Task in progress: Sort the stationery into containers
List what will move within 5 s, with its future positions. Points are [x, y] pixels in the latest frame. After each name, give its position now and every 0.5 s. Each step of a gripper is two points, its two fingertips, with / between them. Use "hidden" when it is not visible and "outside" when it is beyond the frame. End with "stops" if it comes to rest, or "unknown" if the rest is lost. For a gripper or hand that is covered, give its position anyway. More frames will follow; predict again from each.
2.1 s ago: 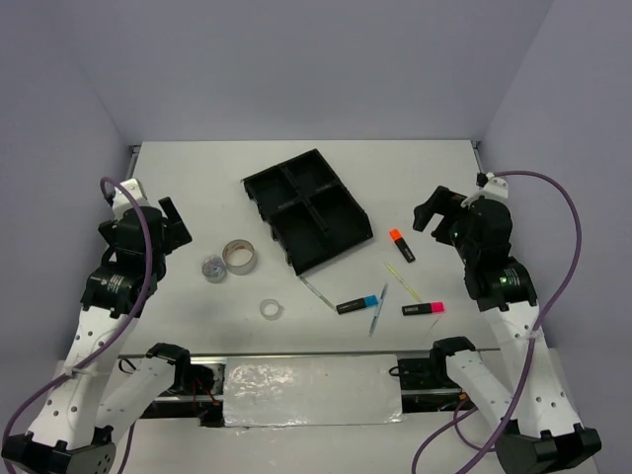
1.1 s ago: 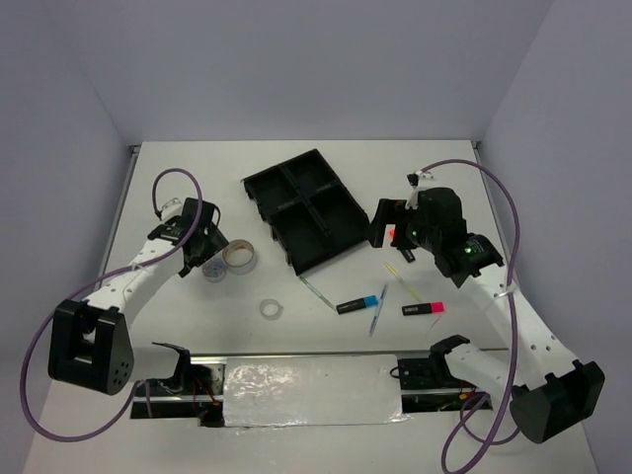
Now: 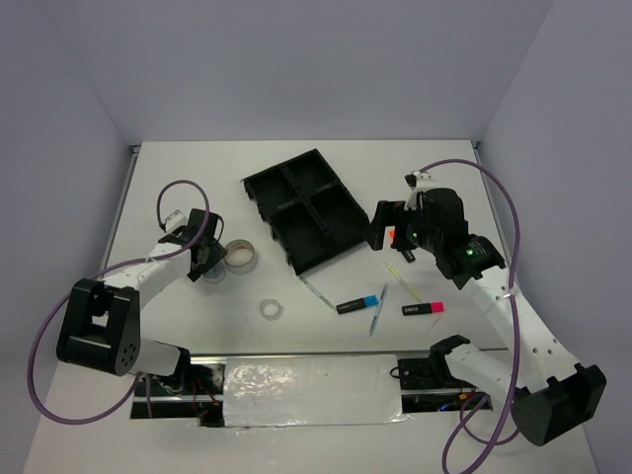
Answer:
clear jar of paper clips: [214, 269] [210, 258] [243, 177] [275, 172] [273, 183] [271, 194] stops
robot's left gripper: [199, 272]/[217, 257] [192, 260]/[210, 245] [231, 166]/[250, 155] [263, 164]/[283, 159] [256, 173]/[285, 166] [227, 164]/[260, 154] [168, 247]/[203, 233] [144, 253]/[180, 237] [146, 250]/[183, 235] stops
robot's right gripper: [364, 233]/[394, 231] [364, 234]/[393, 231] [362, 234]/[392, 231] [362, 234]/[392, 231] [362, 235]/[392, 231] [334, 252]/[361, 242] [255, 285]/[278, 266] [243, 247]/[259, 239] [248, 244]/[260, 239] [244, 247]/[258, 241] [242, 253]/[255, 247]

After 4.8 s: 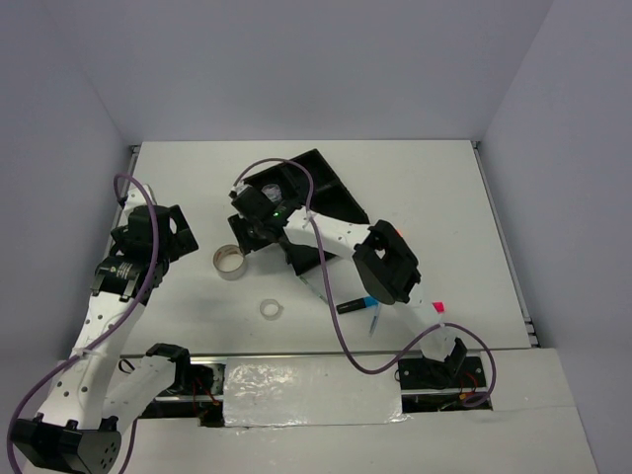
large tape roll: [230, 262] [230, 262] [233, 262] [236, 241] [312, 153] [309, 161] [310, 166] [313, 173] hidden [309, 178] [309, 178]
robot's right gripper: [242, 251]/[255, 245] [236, 252]/[249, 245] [241, 257]/[252, 252] [247, 244]/[248, 243] [342, 136]/[343, 136] [320, 161]/[321, 161] [322, 161]/[324, 161] [313, 162]/[330, 161] [306, 164]/[328, 162] [253, 259]/[276, 242] [262, 304]/[283, 286]

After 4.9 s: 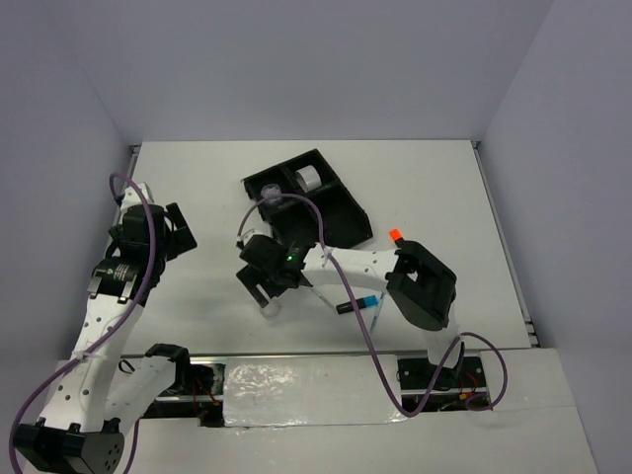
small clear tape roll: [271, 309] [271, 309] hidden hidden hidden [308, 170] stops
orange-capped highlighter: [402, 246] [402, 246] hidden hidden hidden hidden hidden hidden [402, 246] [401, 245] [386, 218]
robot's left gripper: [149, 247]/[185, 233] [149, 247]/[185, 233] [150, 247]/[186, 233] [150, 247]/[186, 233] [151, 247]/[187, 233] [154, 247]/[189, 233] [154, 247]/[190, 234] [156, 247]/[192, 234] [161, 247]/[196, 236] stops
robot's right gripper: [261, 298]/[282, 280] [258, 319]/[278, 299] [264, 313]/[276, 300] [270, 199]/[286, 192] [297, 156]/[311, 151] [295, 158]/[312, 149] [294, 159]/[318, 149] [368, 175]/[396, 175] [384, 239]/[408, 239] [397, 242]/[406, 242] [389, 217]/[398, 216]

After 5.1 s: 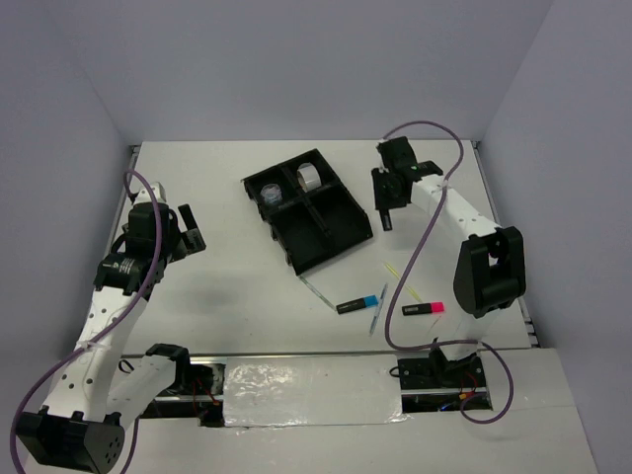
orange-capped highlighter: [383, 212] [344, 213] [340, 217] stops
pink-capped highlighter: [423, 309] [423, 309] [423, 309] [423, 309] [423, 309] [423, 309] [423, 304] [418, 282] [342, 200] [335, 198] [332, 223]
robot's right gripper: [379, 208]/[388, 207] [329, 202]/[345, 197] [367, 209]/[398, 220] [423, 286]/[440, 312] [433, 296]/[443, 318] [430, 300]/[437, 317] [432, 307]/[435, 315] [423, 270]/[429, 277] [331, 178]/[339, 176] [327, 191]/[335, 188] [328, 204]/[345, 198]

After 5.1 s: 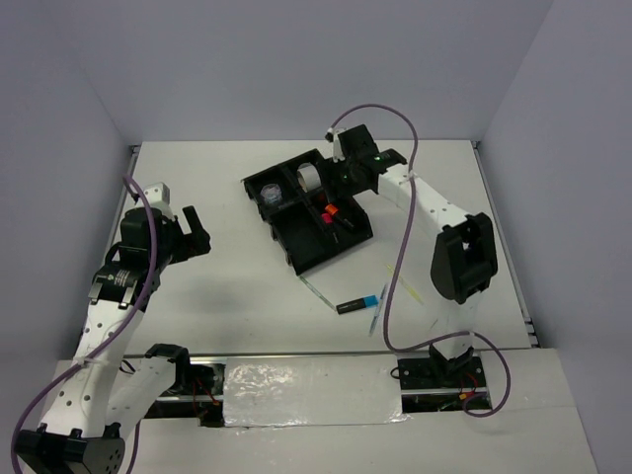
blue-capped highlighter: [357, 304] [357, 304] [357, 304] [357, 304] [357, 304] [354, 299] [344, 238] [337, 202] [341, 224] stops
robot's right gripper: [326, 198]/[348, 190] [351, 222]/[383, 233] [357, 271]/[379, 290] [346, 285]/[362, 301] [348, 294]/[362, 309] [353, 297]/[356, 301] [347, 231]/[356, 234] [334, 197]/[341, 194] [328, 212]/[353, 200] [285, 251]/[295, 242] [294, 293]/[307, 281]

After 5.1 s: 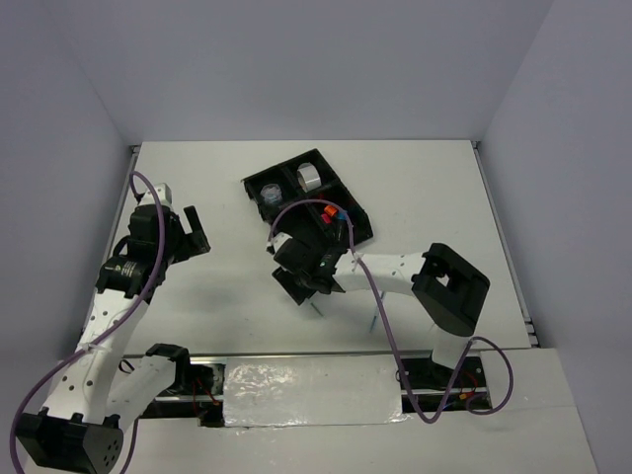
thin green pen: [306, 297] [303, 300] [300, 240] [312, 220] [302, 227] [298, 239] stops
thin blue pen: [378, 309] [378, 309] [378, 309] [378, 309] [378, 309] [378, 309] [378, 309] [378, 309] [378, 309] [352, 301] [297, 240]
robot's left gripper: [169, 246]/[204, 237] [169, 246]/[204, 237] [167, 246]/[202, 236] [168, 246]/[203, 236] [167, 246]/[202, 236] [169, 245]/[203, 235] [302, 258]/[336, 265] [354, 288]/[382, 298] [366, 302]/[385, 309] [357, 306]/[357, 306] [284, 222]/[284, 222]
robot's right gripper: [295, 295]/[307, 283] [300, 299]/[300, 299] [301, 235]/[301, 235] [315, 217]/[315, 217] [300, 223]/[300, 223] [288, 214]/[310, 219] [395, 194]/[430, 209] [424, 241]/[462, 251] [430, 252]/[468, 261] [436, 252]/[474, 261] [408, 252]/[445, 258]

